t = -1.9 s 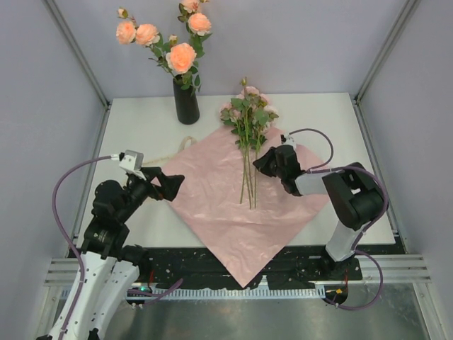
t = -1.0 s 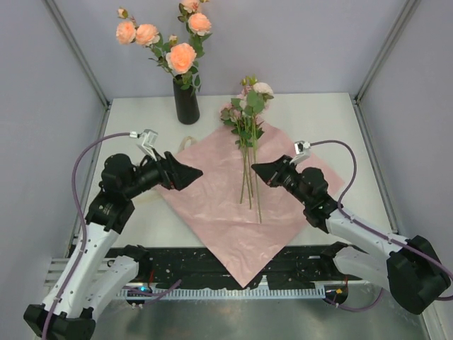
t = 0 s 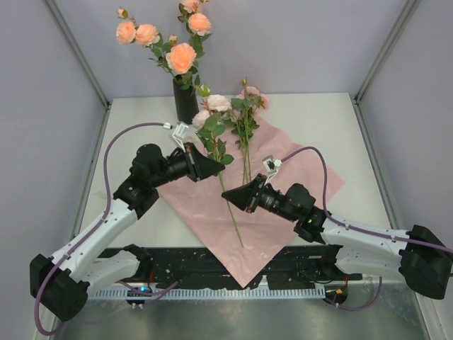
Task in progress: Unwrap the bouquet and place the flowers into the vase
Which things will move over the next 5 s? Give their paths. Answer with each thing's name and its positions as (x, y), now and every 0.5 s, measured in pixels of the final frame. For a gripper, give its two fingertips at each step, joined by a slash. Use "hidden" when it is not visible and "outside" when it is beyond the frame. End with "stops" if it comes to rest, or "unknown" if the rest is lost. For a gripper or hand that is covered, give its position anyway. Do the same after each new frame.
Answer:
cream rose stem: (217, 147) (193, 105) (169, 63) (146, 21) (160, 48) (166, 60) stops
robot's left gripper: (223, 165)/(224, 165) (186, 109)/(186, 109) (140, 41)/(141, 41) (154, 27)/(155, 27) (156, 48)/(177, 47) (149, 82)/(177, 82) (164, 152)/(186, 155) (178, 177)/(194, 183) (178, 180)/(194, 186) (178, 180)/(194, 187) (184, 174)/(199, 177)
robot's right gripper: (222, 194)/(224, 192) (233, 186)/(248, 178) (241, 182)/(260, 175) (241, 182)/(260, 174) (241, 182)/(261, 175) (241, 181)/(261, 179) (245, 168)/(263, 168) (246, 161)/(254, 161) (247, 162)/(252, 162) (249, 163)/(250, 163) (254, 155)/(255, 155)

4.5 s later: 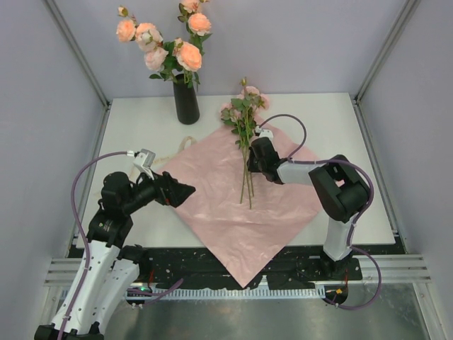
pink rose stem: (247, 127) (241, 127) (234, 127) (224, 123) (196, 97) (169, 71) (142, 27) (163, 33) (168, 48) (172, 60) (172, 60)
robot's left gripper: (178, 181)/(194, 187) (186, 172)/(200, 174) (223, 145)/(233, 147) (235, 140)/(240, 142) (238, 144)/(238, 144) (188, 97)/(188, 97) (151, 35)/(151, 35) (167, 37)/(167, 37) (157, 61)/(185, 65) (153, 112)/(179, 115) (167, 174)/(187, 181)
robot's right gripper: (249, 163)/(250, 163) (254, 156)/(255, 156) (241, 178)/(242, 177) (241, 189)/(242, 188) (238, 192)/(243, 188) (245, 185)/(264, 177) (242, 185)/(262, 178) (237, 183)/(257, 176) (237, 178)/(258, 173) (249, 171)/(265, 171) (245, 170)/(253, 169)

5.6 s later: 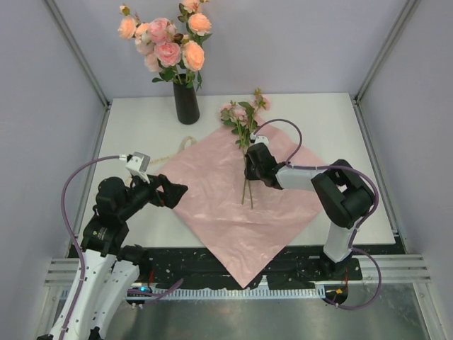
leafy pink rose stem: (240, 138) (239, 135) (232, 137) (207, 149) (193, 154) (168, 130) (143, 75) (146, 58) (157, 56) (181, 59) (183, 62)
robot's left gripper: (166, 179)/(187, 185) (167, 179)/(187, 186) (177, 176)/(194, 181) (193, 166)/(203, 167) (204, 163)/(205, 164) (191, 146)/(192, 146) (160, 91)/(161, 91) (156, 35)/(157, 35) (169, 54)/(170, 54) (164, 75)/(187, 77) (156, 111)/(181, 114)
robot's right gripper: (246, 172)/(248, 172) (248, 166)/(249, 166) (246, 176)/(247, 176) (229, 200)/(230, 199) (221, 209)/(221, 208) (222, 207)/(233, 193) (231, 200)/(245, 187) (232, 200)/(248, 187) (232, 197)/(249, 185) (234, 196)/(252, 186) (239, 185)/(261, 183)

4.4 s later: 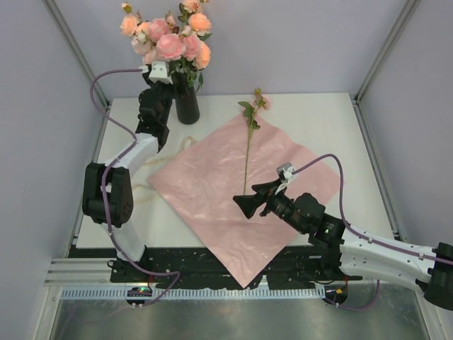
leafy pink rose stem: (180, 59) (182, 62) (184, 65) stops
long pink rose stem: (251, 133) (251, 133) (251, 133) (250, 133) (250, 133) (249, 133) (251, 133) (254, 135) (255, 127) (239, 123) (197, 133)
robot's left gripper: (165, 71)/(186, 73) (157, 107)/(182, 110) (165, 151)/(186, 161) (165, 166)/(186, 174) (162, 166)/(184, 175) (161, 166)/(183, 174) (159, 166)/(181, 174) (166, 168)/(187, 177) (189, 167)/(200, 175) (212, 167)/(219, 175) (216, 164)/(220, 176)
robot's right gripper: (234, 197)/(252, 186) (238, 187)/(259, 183) (250, 171)/(264, 172) (238, 157)/(249, 158) (242, 161)/(250, 162) (243, 162)/(247, 163) (244, 160)/(245, 160) (254, 161)/(254, 161) (259, 175)/(260, 175) (252, 189)/(252, 188) (231, 204)/(232, 203)

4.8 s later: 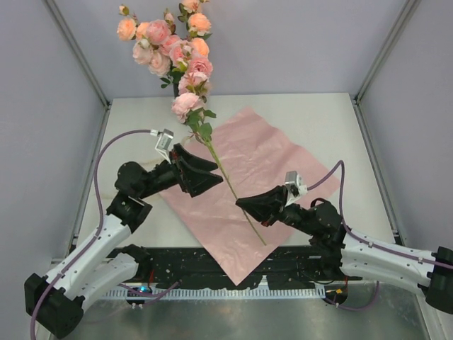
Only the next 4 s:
leafy pink rose stem: (186, 68) (186, 68) (186, 68) (186, 68) (186, 68) (187, 68) (193, 67) (204, 69) (196, 68)
long pink rose stem: (206, 136) (178, 127) (150, 118) (122, 109) (137, 62) (152, 25) (168, 39) (183, 52) (182, 57)
robot's left gripper: (217, 165)/(222, 177) (214, 166)/(217, 175) (216, 173)/(216, 173) (168, 126)/(169, 126) (156, 62)/(157, 62) (164, 38)/(165, 38) (176, 51)/(177, 51) (171, 73)/(191, 76) (168, 109)/(191, 111)
robot's right gripper: (237, 201)/(237, 200) (225, 209)/(225, 208) (223, 207)/(225, 201) (231, 202)/(244, 185) (236, 200)/(252, 184) (233, 198)/(251, 182) (234, 197)/(252, 181) (234, 196)/(252, 180) (241, 184)/(262, 176)

